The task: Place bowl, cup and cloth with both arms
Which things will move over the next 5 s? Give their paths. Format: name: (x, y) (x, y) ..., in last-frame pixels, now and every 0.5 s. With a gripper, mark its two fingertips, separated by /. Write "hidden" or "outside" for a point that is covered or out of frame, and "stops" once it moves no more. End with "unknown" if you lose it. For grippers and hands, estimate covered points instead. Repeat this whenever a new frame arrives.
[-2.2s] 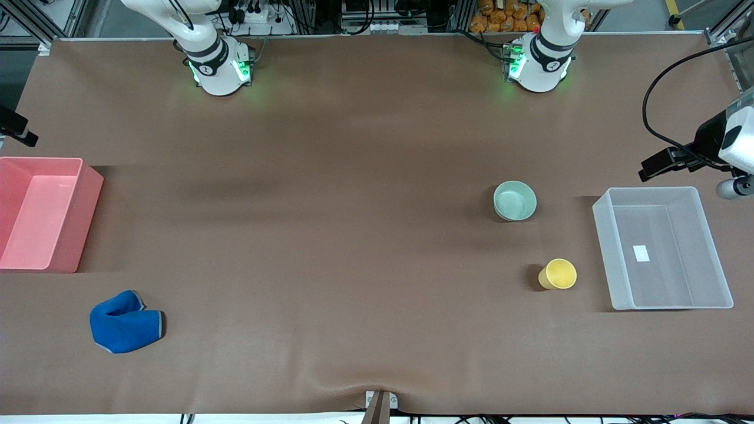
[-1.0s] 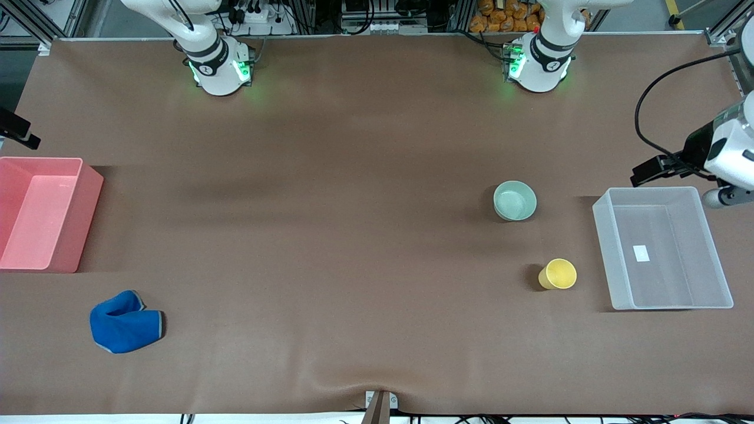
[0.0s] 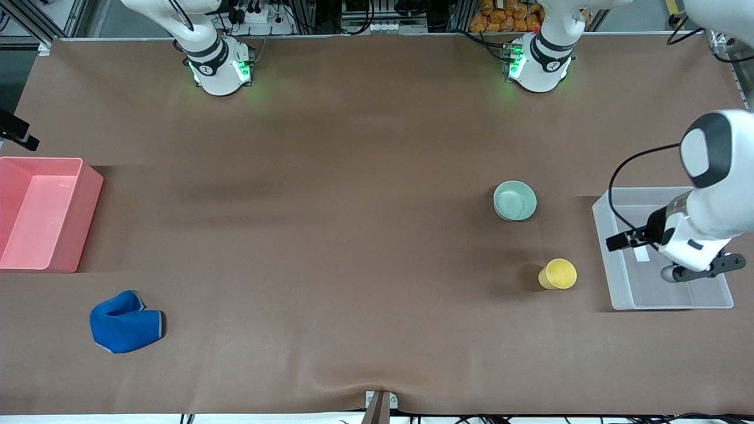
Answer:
yellow cup: (558, 274) (558, 274) (558, 274) (559, 275) (562, 278) (565, 282) (601, 274) (639, 263) (660, 257) (649, 265) (651, 270)
robot's left gripper: (610, 247)/(648, 238) (590, 267)/(625, 259) (576, 277)/(610, 269) (569, 279)/(595, 272) (571, 276)/(581, 274) (580, 279)/(581, 278) (614, 273)/(615, 272) (666, 257)/(667, 257) (678, 252)/(679, 252) (667, 263)/(668, 262) (669, 267)/(670, 267)
robot's right gripper: outside/(35, 146) outside/(35, 147) outside/(36, 148) outside/(37, 149) outside/(36, 149) outside/(37, 149) outside/(46, 155) (21, 167)/(67, 168) (85, 200)/(124, 200) (79, 243)/(115, 242) (64, 269)/(102, 257)

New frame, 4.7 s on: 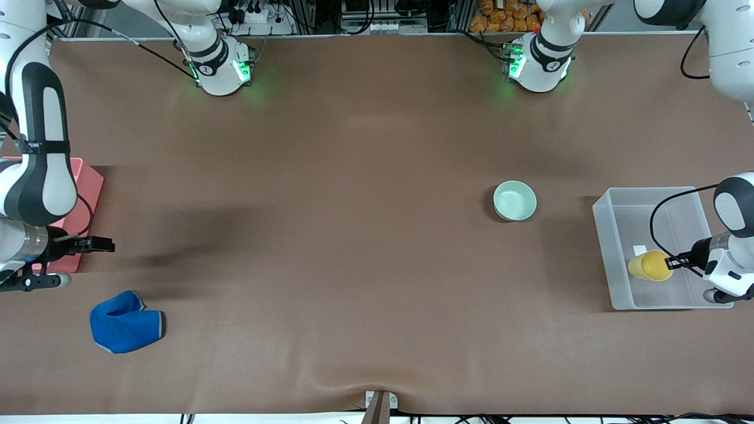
yellow cup: (650, 266) (651, 271) (649, 276) stops
robot's left gripper: (668, 263)/(669, 263) (669, 268)/(670, 268) (664, 273)/(665, 273) (660, 279)/(661, 279) (650, 282)/(667, 278) (666, 276)/(686, 271) (645, 261)/(669, 255) (596, 232)/(620, 226) (544, 213)/(565, 207) (529, 203)/(549, 198) (530, 196)/(539, 194)
robot's right gripper: (75, 252)/(111, 249) (61, 273)/(99, 260) (58, 301)/(96, 280) (68, 309)/(105, 286) (88, 314)/(120, 288) (91, 315)/(121, 288) (92, 317)/(121, 289) (93, 324)/(122, 294) (98, 322)/(126, 294) (103, 321)/(126, 298) (118, 312)/(119, 311)

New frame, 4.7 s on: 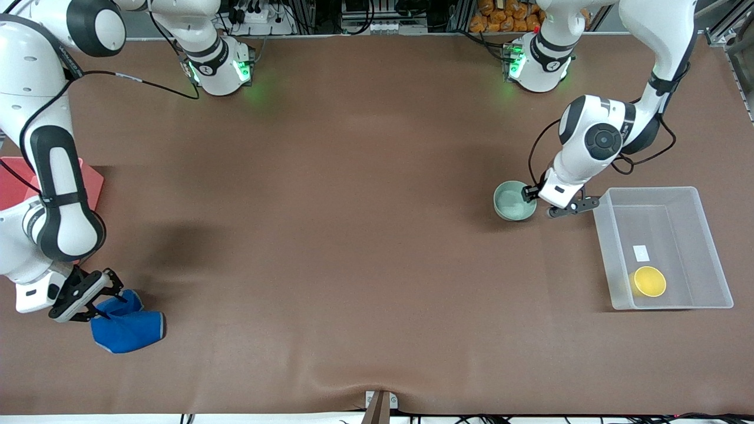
pale green bowl: (515, 200) (532, 207) (549, 213) (565, 219) (628, 209) (662, 206) (661, 222) (651, 230) (644, 233) stops
blue cloth: (125, 323) (123, 324) (120, 326) (118, 327) (122, 320) (108, 308) (62, 270) (24, 218) (6, 191) (13, 174) (26, 177)
robot's left gripper: (528, 200)/(547, 195) (532, 196)/(534, 195) (541, 204)/(542, 203) (587, 212)/(588, 212) (652, 206)/(653, 206) (685, 202)/(686, 202) (683, 219)/(684, 219) (672, 227)/(673, 227) (662, 231)/(663, 231) (658, 230)/(659, 230) (653, 230)/(671, 229)
robot's right gripper: (109, 318)/(124, 303) (118, 312)/(119, 311) (102, 326)/(103, 324) (91, 329)/(92, 328) (98, 322)/(99, 320) (80, 310)/(81, 309) (30, 267)/(32, 266) outside outside outside (12, 171)/(14, 171)

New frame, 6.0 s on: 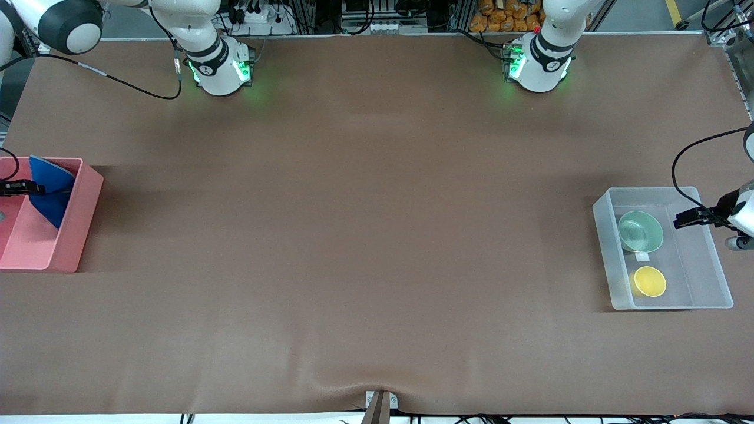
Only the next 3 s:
robot's left gripper: (678, 226)/(714, 224) (668, 226)/(706, 222) (655, 222)/(695, 218) (639, 212)/(681, 206) (654, 179)/(699, 172) (684, 143)/(732, 137) (662, 166)/(709, 163)
robot's right gripper: (34, 192)/(42, 190) (10, 196)/(40, 194) outside/(14, 196) outside/(17, 160) (26, 136)/(72, 143) (30, 134)/(75, 140) (24, 139)/(71, 142)

